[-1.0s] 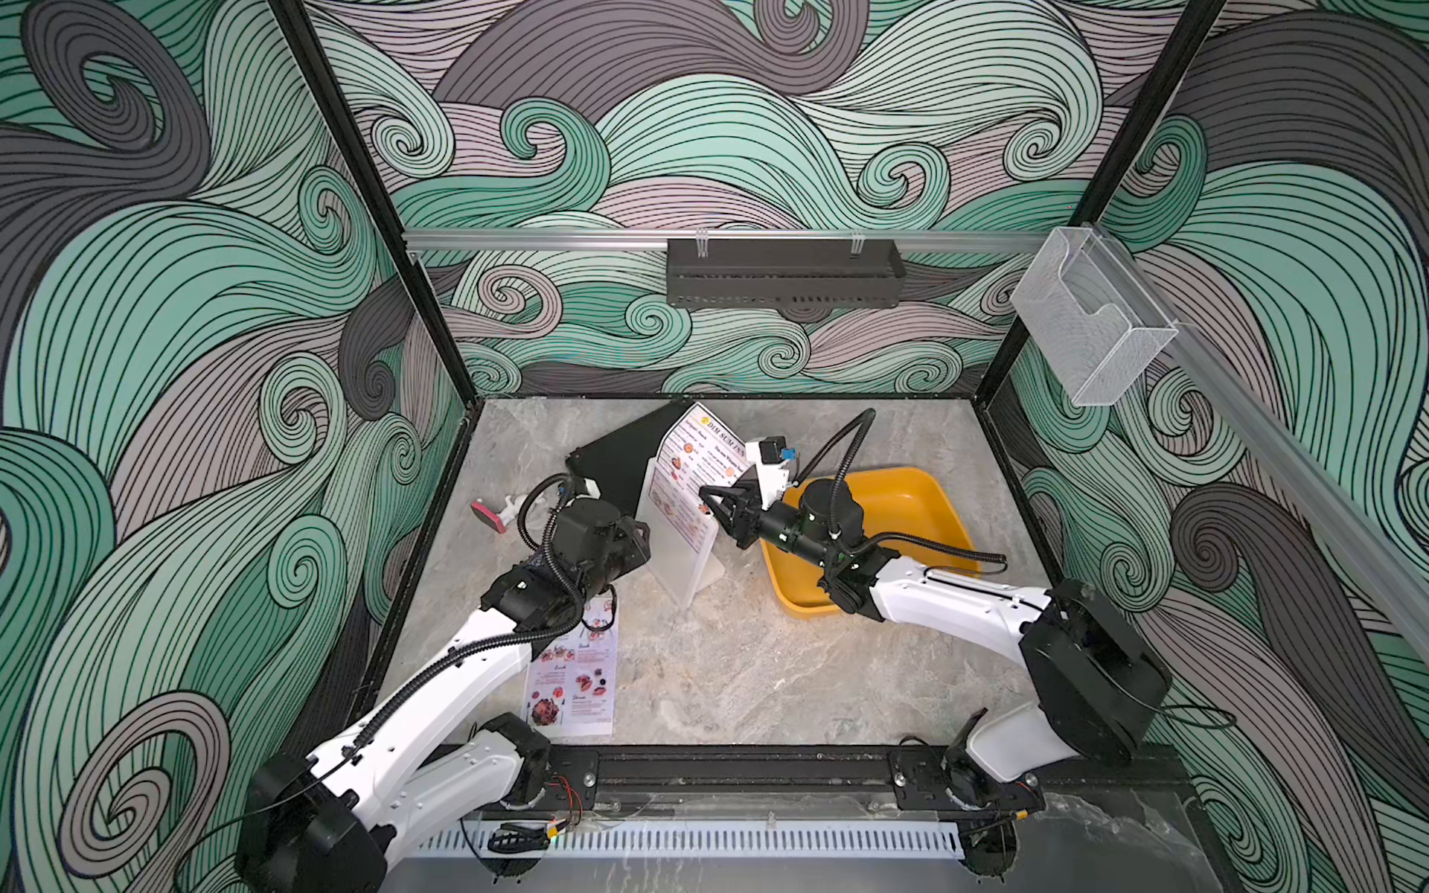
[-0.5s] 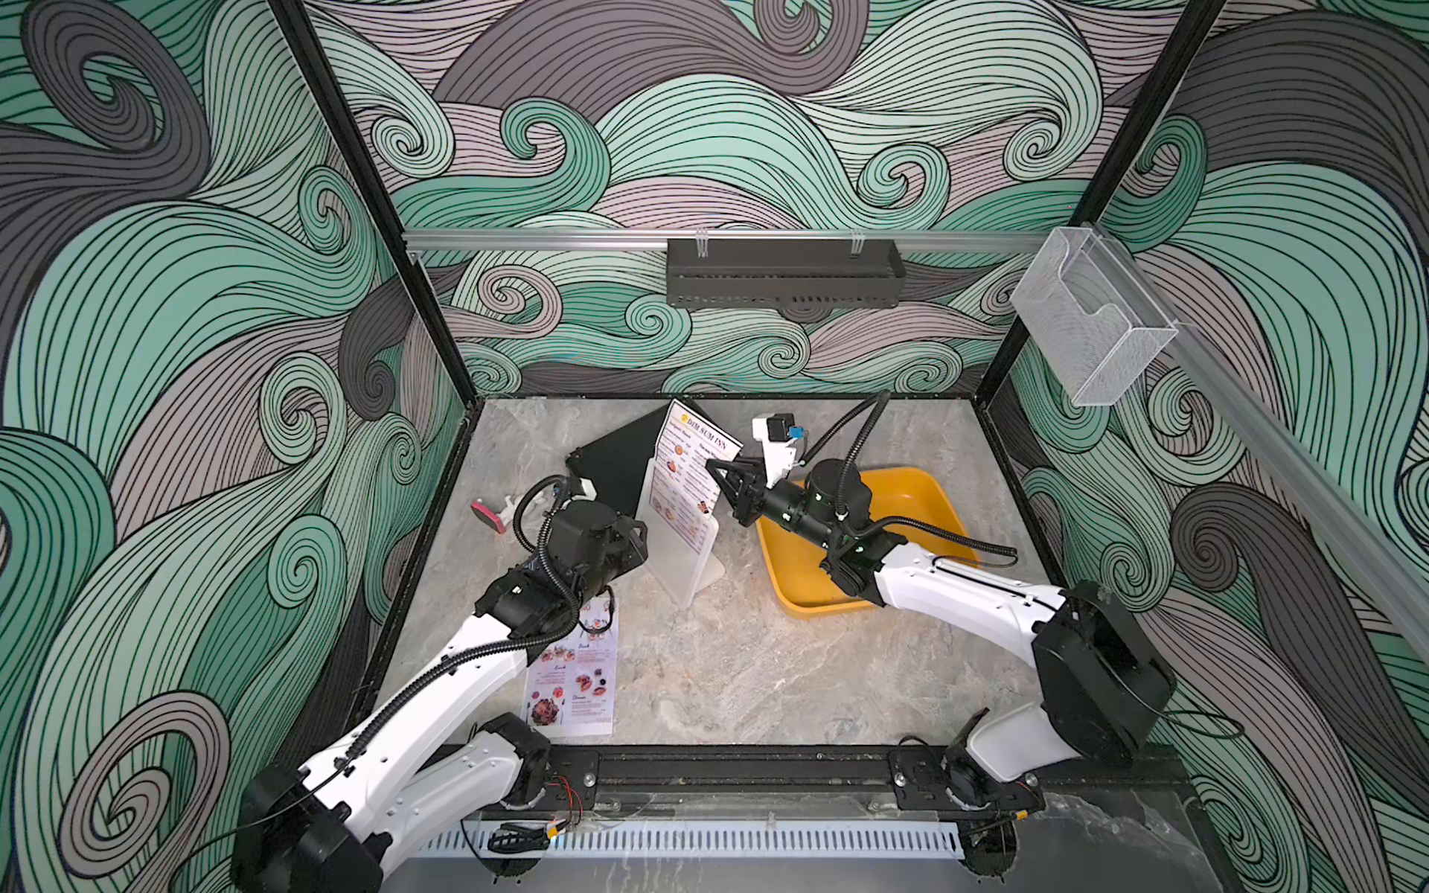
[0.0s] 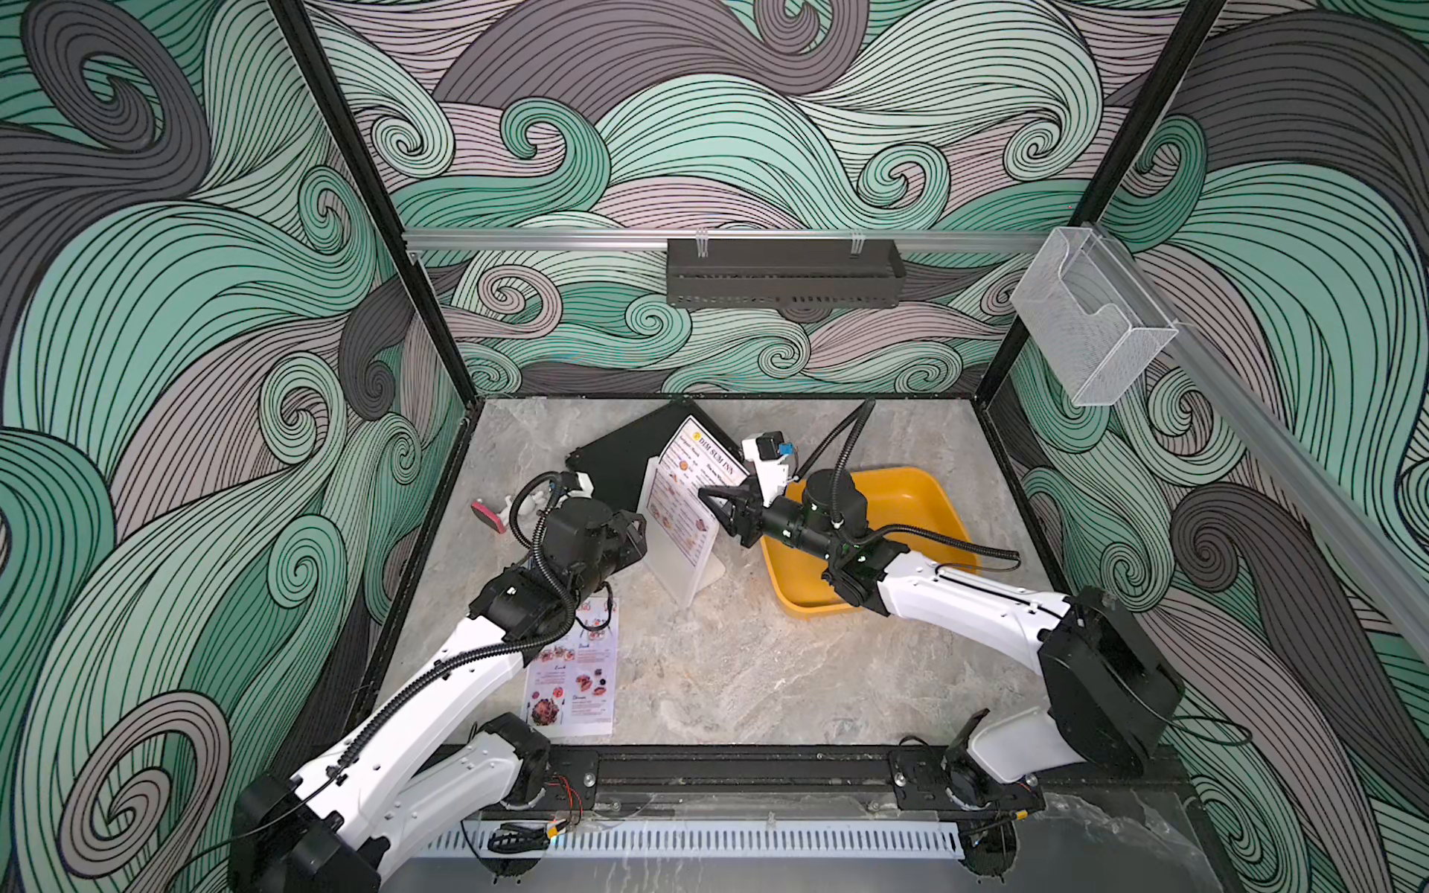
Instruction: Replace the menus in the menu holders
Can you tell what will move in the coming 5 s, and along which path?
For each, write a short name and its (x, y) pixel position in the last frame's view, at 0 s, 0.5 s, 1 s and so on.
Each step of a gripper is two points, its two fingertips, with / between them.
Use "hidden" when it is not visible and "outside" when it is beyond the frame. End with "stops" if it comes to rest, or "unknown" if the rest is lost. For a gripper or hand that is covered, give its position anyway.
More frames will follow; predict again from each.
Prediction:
dim sum menu sheet: (692, 487) (683, 502) (681, 519) (680, 527) (677, 536) (676, 540) (671, 533) (676, 566) (682, 593) stops
clear acrylic menu holder: (676, 536) (676, 536) (676, 536) (676, 536) (676, 540) (676, 542) (671, 535) (675, 567) (680, 593) stops
robot's left gripper: (622, 530)/(642, 519) (629, 504)/(651, 492) (673, 445)/(696, 429) (702, 461)/(728, 446) (692, 481)/(719, 467) (695, 488)/(722, 476) (640, 473)/(671, 459) (546, 531)/(579, 511) (531, 565)/(563, 546) (501, 555)/(549, 528) (497, 524)/(551, 508)
robot's right gripper: (700, 492)/(713, 482) (702, 483)/(704, 481) (705, 500)/(721, 487) (746, 514)/(765, 499) (753, 523)/(774, 507) (717, 557)/(739, 537) (688, 535)/(704, 525) (706, 539)/(708, 535) (712, 569)/(713, 554) (791, 519)/(823, 486) (876, 523)/(928, 521)

